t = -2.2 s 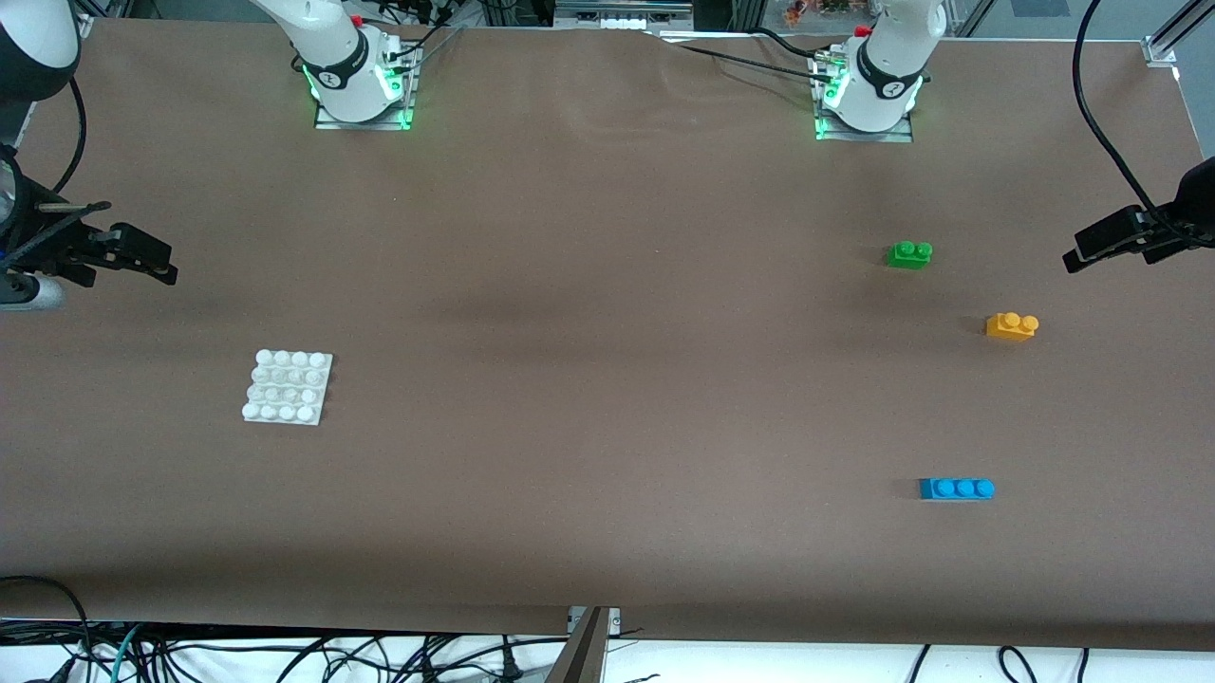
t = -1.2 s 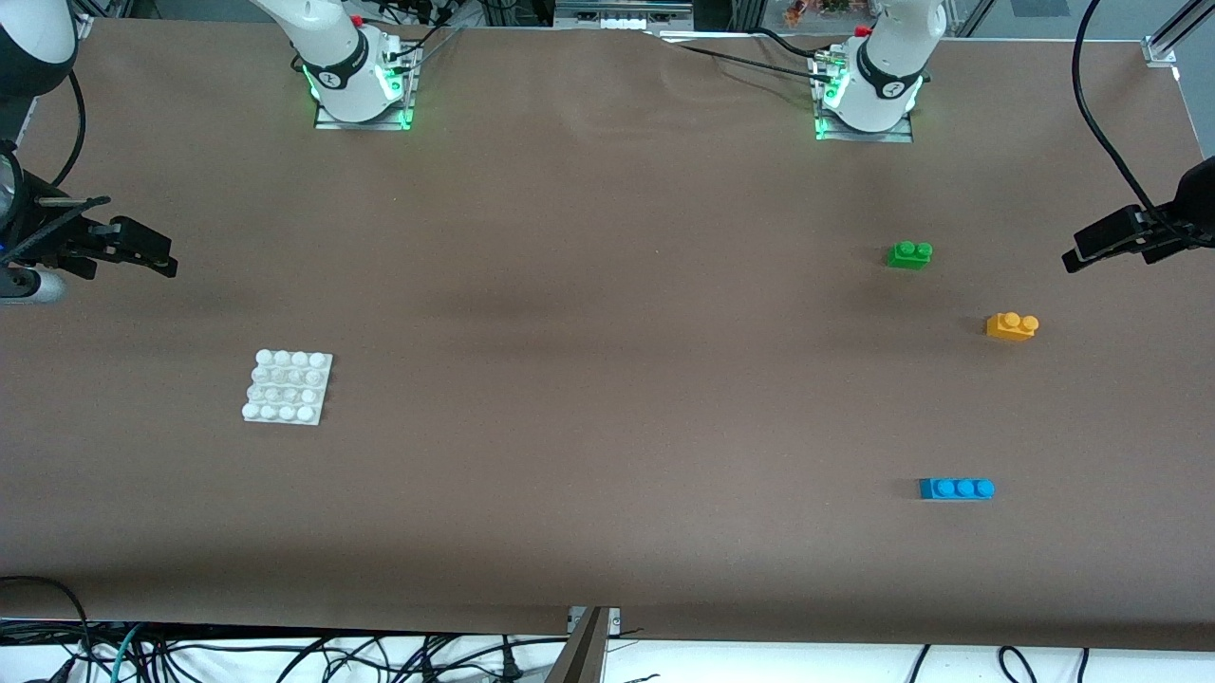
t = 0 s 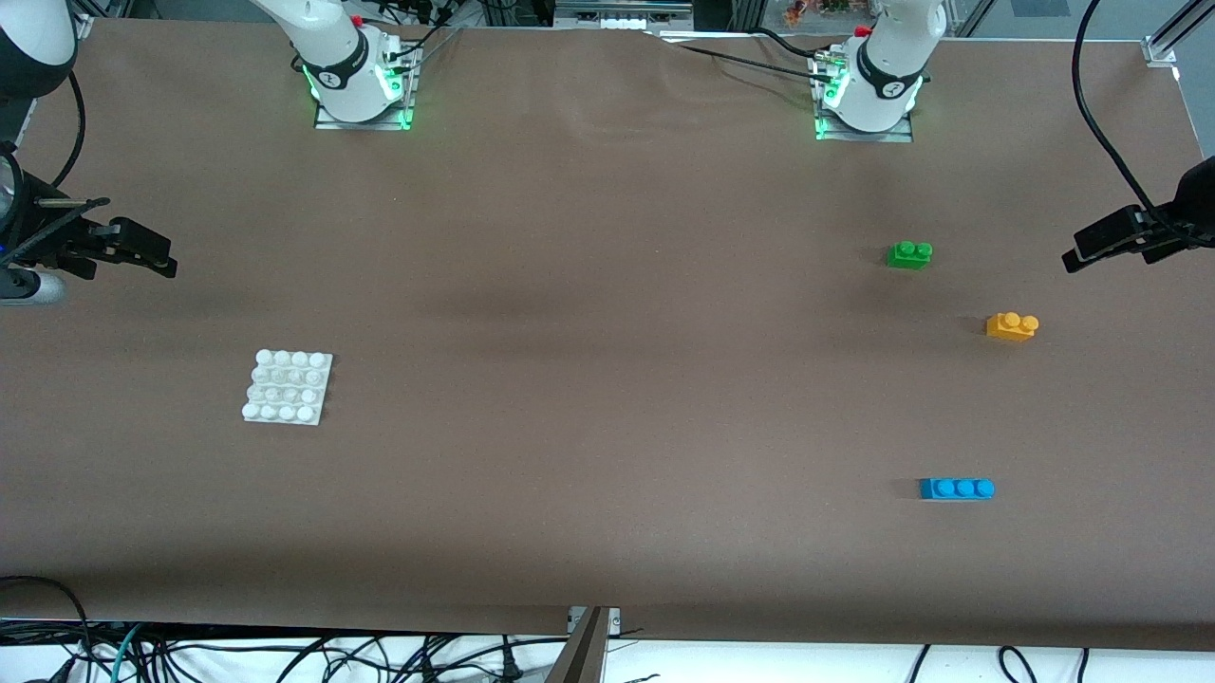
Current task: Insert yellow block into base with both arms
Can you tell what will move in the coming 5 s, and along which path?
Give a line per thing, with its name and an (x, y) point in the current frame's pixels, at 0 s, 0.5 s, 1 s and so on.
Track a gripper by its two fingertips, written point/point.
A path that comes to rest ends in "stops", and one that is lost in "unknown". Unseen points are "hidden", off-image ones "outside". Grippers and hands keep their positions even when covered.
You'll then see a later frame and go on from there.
robot's left gripper: (1068, 264)/(1141, 255) (1068, 264)/(1141, 255) (1068, 264)/(1141, 255) (1068, 264)/(1141, 255) (1068, 264)/(1141, 255) (1062, 263)/(1134, 254) (1074, 276)/(1141, 263) (1085, 278)/(1153, 264) (1092, 273)/(1163, 258) (1097, 260)/(1171, 244) (1101, 255)/(1177, 241)
robot's right gripper: (97, 271)/(170, 270) (97, 271)/(169, 270) (97, 271)/(169, 270) (96, 271)/(169, 270) (106, 278)/(177, 277) (127, 321)/(197, 320) (173, 371)/(237, 370) (207, 400)/(264, 400) (226, 402)/(280, 402) (241, 395)/(293, 395) (247, 391)/(298, 391)

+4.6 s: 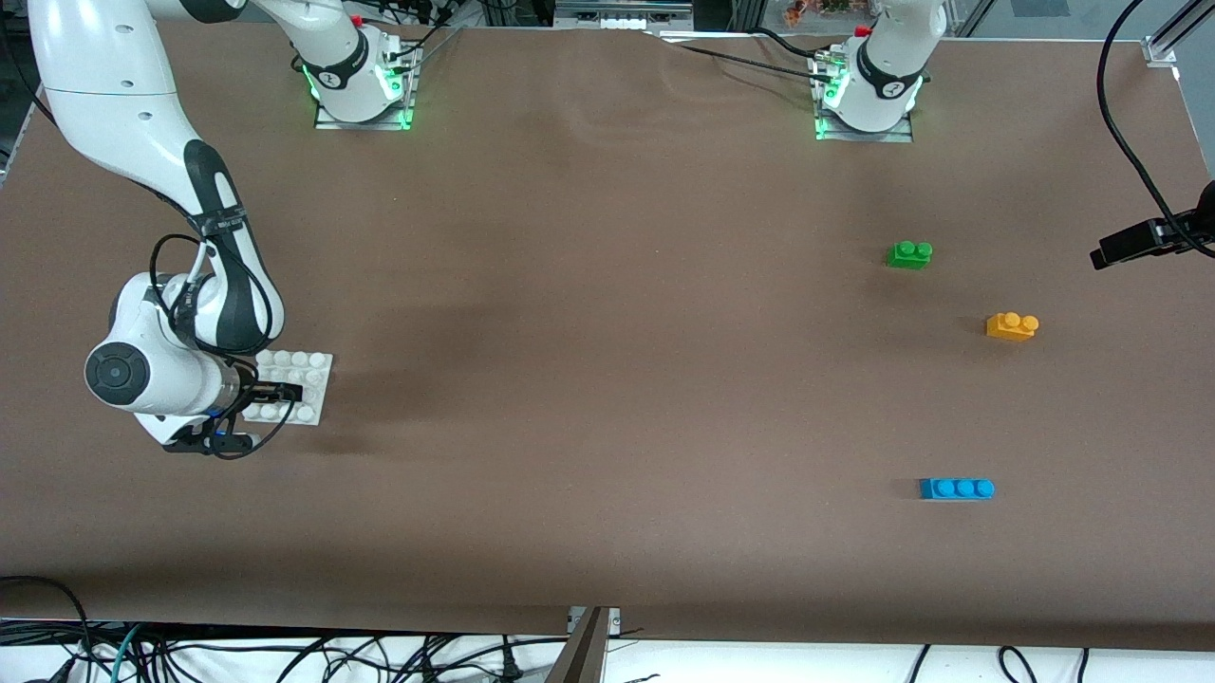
white studded base: (289, 387) (289, 387) (290, 387) (303, 388) (317, 389) (332, 389) (366, 389) (426, 381) (493, 370) (548, 355) (582, 339)
robot's left gripper: (1097, 260)/(1171, 244) (1102, 255)/(1178, 241) (1105, 254)/(1182, 240) (1108, 254)/(1184, 239) (1111, 253)/(1187, 239) (1113, 253)/(1189, 238) stops
robot's right gripper: (242, 394)/(293, 395) (248, 391)/(298, 392) (249, 391)/(299, 392) (275, 396)/(324, 396) (302, 398)/(352, 396) (307, 398)/(357, 397) (344, 398)/(394, 397) (402, 390)/(451, 389) (475, 375)/(524, 377) (531, 361)/(579, 362) (573, 341)/(621, 340)

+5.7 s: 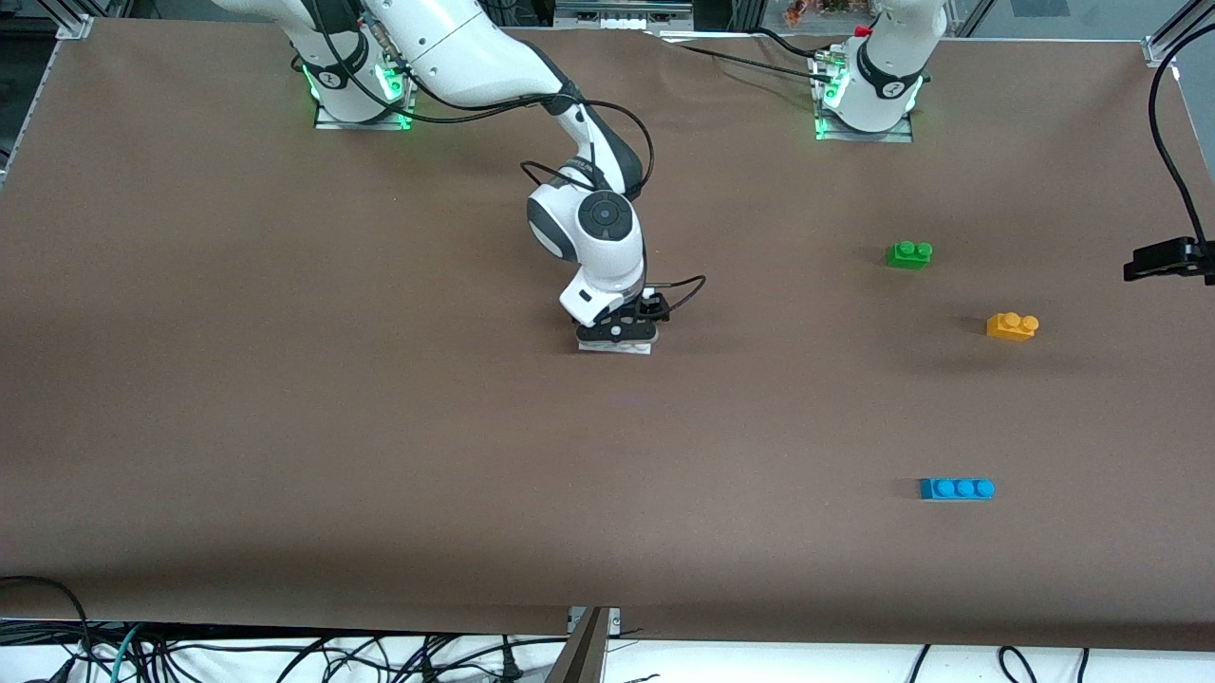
yellow block: (1012, 326) (1012, 326) (1012, 326) (1012, 326) (1012, 326) (1012, 326) (1012, 326) (1012, 326) (1017, 328) (1038, 325) (983, 328)
robot's left gripper: (1130, 273)/(1206, 276) (1114, 300)/(1182, 312) (1079, 316)/(1138, 330) (1036, 316)/(1090, 329) (1008, 316)/(1059, 331) (1002, 319)/(1051, 336) (1001, 318)/(1049, 334) (999, 319)/(1042, 334) (1003, 323)/(1037, 335) (1033, 319)/(1070, 330) (972, 329)/(1012, 332)
robot's right gripper: (598, 327)/(646, 326) (603, 322)/(652, 321) (567, 354)/(623, 345) (414, 412)/(477, 406) (275, 411)/(343, 412) (158, 342)/(226, 350) (85, 298)/(161, 298) (94, 288)/(169, 286) (96, 286)/(171, 285) stops

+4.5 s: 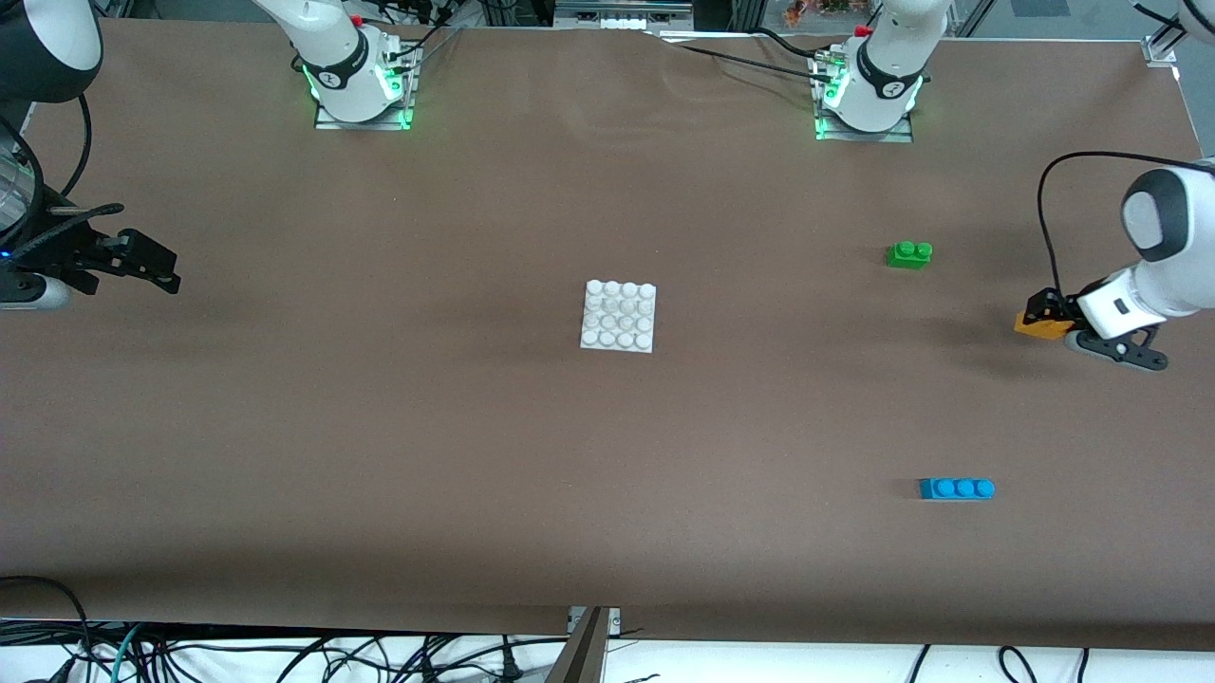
yellow block: (1040, 324) (987, 328) (833, 305) (729, 283) hidden hidden hidden hidden (621, 302) stops
robot's left gripper: (1031, 319)/(1068, 331) (977, 329)/(1017, 332) (819, 305)/(860, 305) (695, 282)/(735, 280) (619, 307)/(658, 304) (597, 305)/(634, 303) (601, 303)/(637, 301) (599, 302)/(634, 299) (600, 302)/(635, 300) stops

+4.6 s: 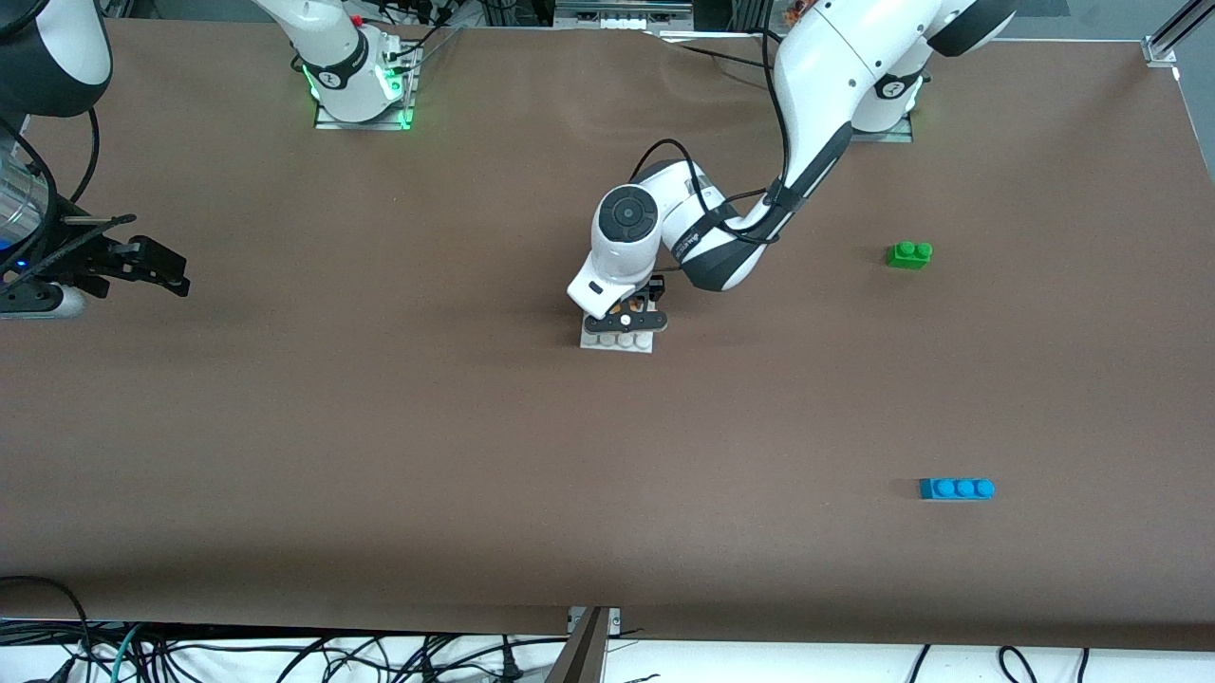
robot's left gripper: (600, 304)/(635, 301) (602, 311)/(637, 309) (599, 311)/(646, 307) (613, 321)/(665, 312) (699, 351)/(754, 330) (885, 389)/(942, 362) (1027, 366)/(1086, 348) (1084, 289)/(1150, 277) (1079, 246)/(1148, 236) (1071, 251)/(1139, 241) (1062, 250)/(1131, 242)

